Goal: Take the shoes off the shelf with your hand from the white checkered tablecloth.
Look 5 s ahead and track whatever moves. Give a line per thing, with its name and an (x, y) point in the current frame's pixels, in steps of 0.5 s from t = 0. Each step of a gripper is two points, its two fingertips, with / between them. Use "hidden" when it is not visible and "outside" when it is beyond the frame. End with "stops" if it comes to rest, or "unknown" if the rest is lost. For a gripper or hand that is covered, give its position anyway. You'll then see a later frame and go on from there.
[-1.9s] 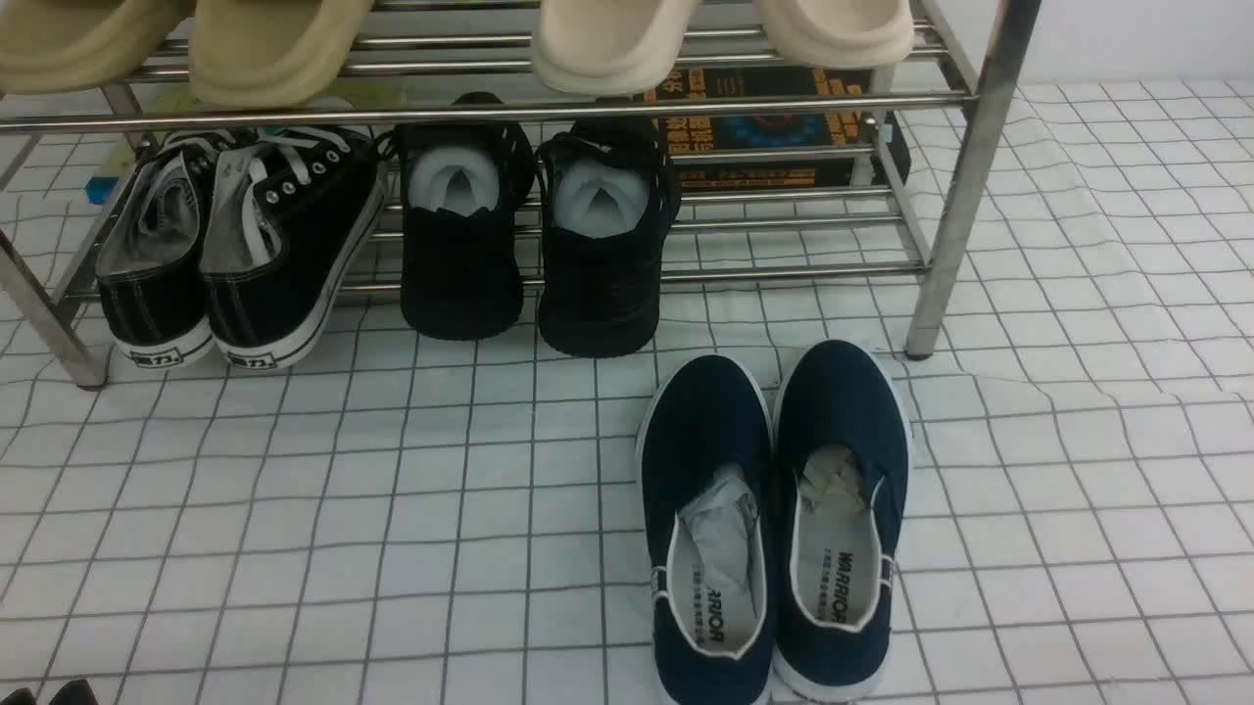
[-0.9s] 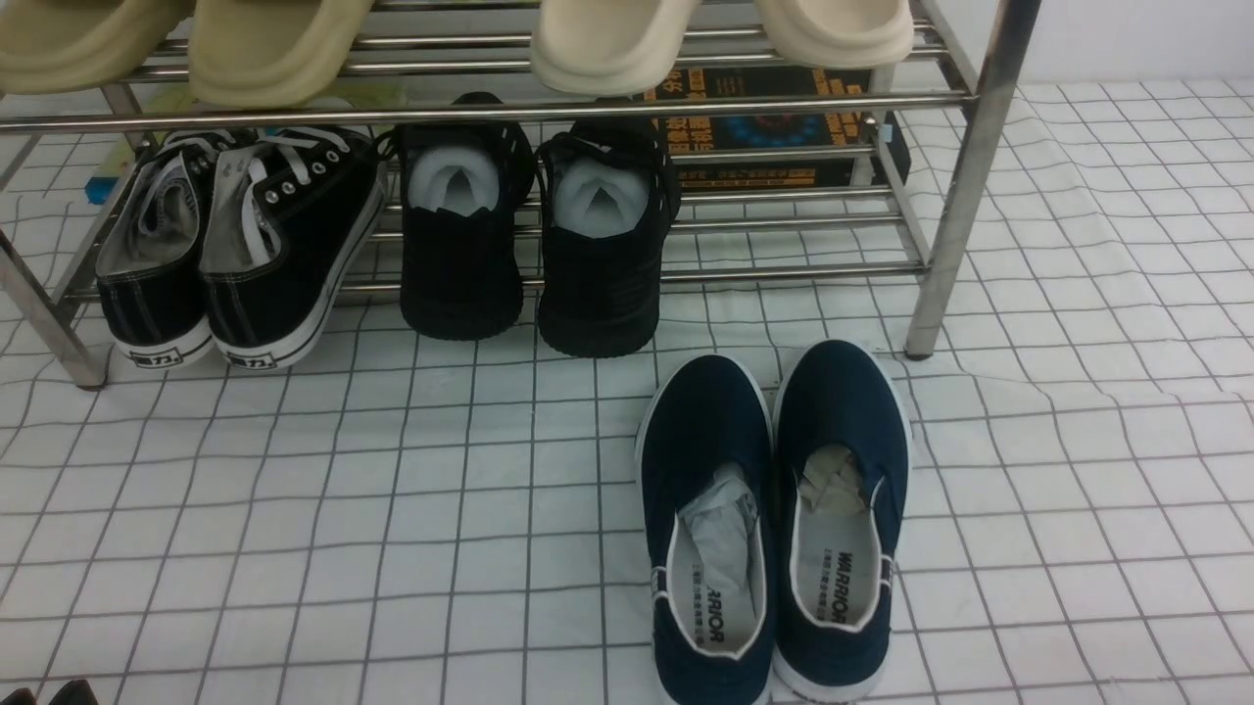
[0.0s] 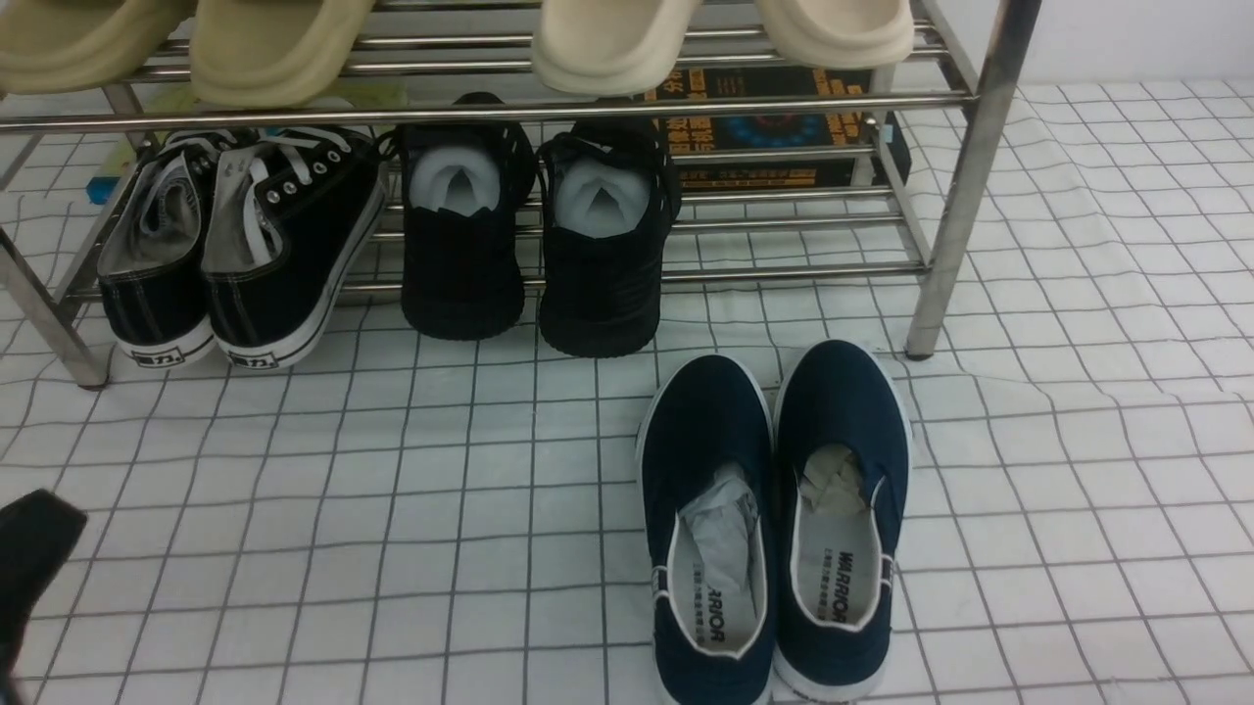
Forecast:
black canvas sneaker with white laces: (167, 245) (167, 245) (167, 245) (167, 245) (114, 305) (49, 384) (80, 546) (89, 555) stops
black canvas sneaker with white laces: (290, 237) (290, 237) (290, 237) (290, 237) (290, 237) (290, 237) (290, 237) (290, 237) (290, 242) (246, 312) (257, 466)
robot's left gripper: (60, 545)/(61, 544) outside/(41, 273) (6, 284)/(100, 244) (71, 303)/(151, 270) (93, 308)/(96, 307) outside outside outside/(75, 358) (185, 301)/(242, 269) (175, 339)/(178, 337) (137, 501)/(141, 500)

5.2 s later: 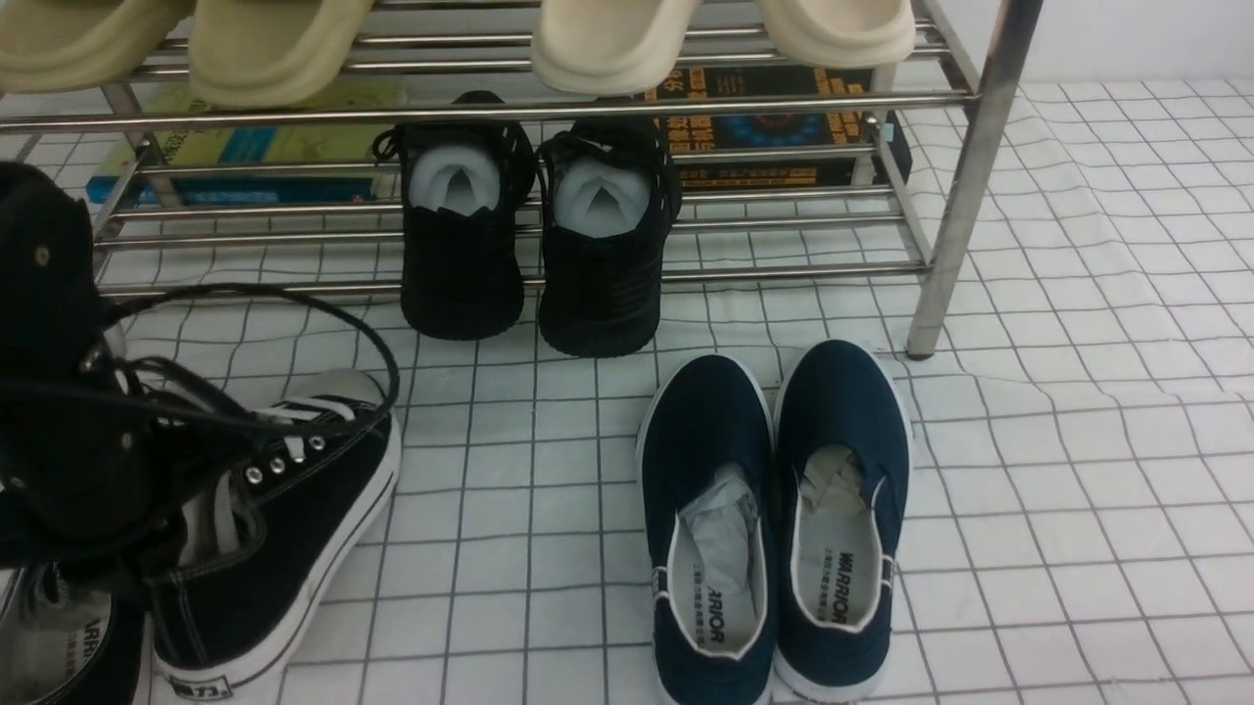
black canvas sneaker with white laces: (268, 535) (190, 484) (184, 470) (238, 518) (262, 550) (247, 546) (237, 543) (249, 548) stops
robot's left gripper: (157, 580)/(161, 578) (99, 562)/(103, 559) (127, 567)/(132, 564) (169, 550)/(175, 546) (164, 626)/(170, 621) (122, 583)/(129, 578) (145, 598)/(156, 591) (97, 552)/(161, 524) outside outside outside

